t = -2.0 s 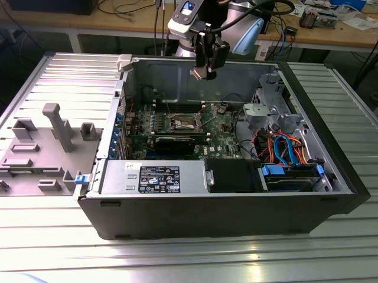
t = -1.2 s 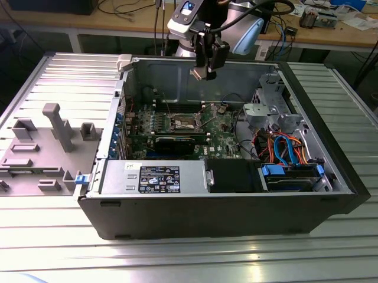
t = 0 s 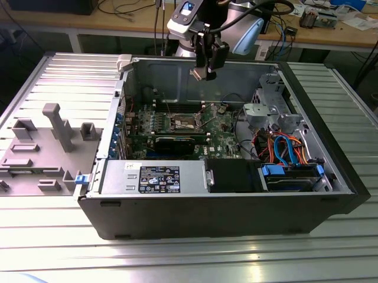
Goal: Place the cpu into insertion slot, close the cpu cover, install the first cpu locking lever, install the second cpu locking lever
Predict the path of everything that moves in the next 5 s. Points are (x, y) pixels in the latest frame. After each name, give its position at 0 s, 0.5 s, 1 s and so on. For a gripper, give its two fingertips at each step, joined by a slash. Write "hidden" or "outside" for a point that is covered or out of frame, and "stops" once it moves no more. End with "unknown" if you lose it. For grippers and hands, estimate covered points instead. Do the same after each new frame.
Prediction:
gripper: (209, 81)/(201, 71) (209, 82)/(201, 71) (209, 82)/(201, 71) (209, 82)/(201, 71) (209, 82)/(201, 72) (208, 84)/(201, 73) (208, 86)/(202, 75) (207, 87)/(203, 76) stops

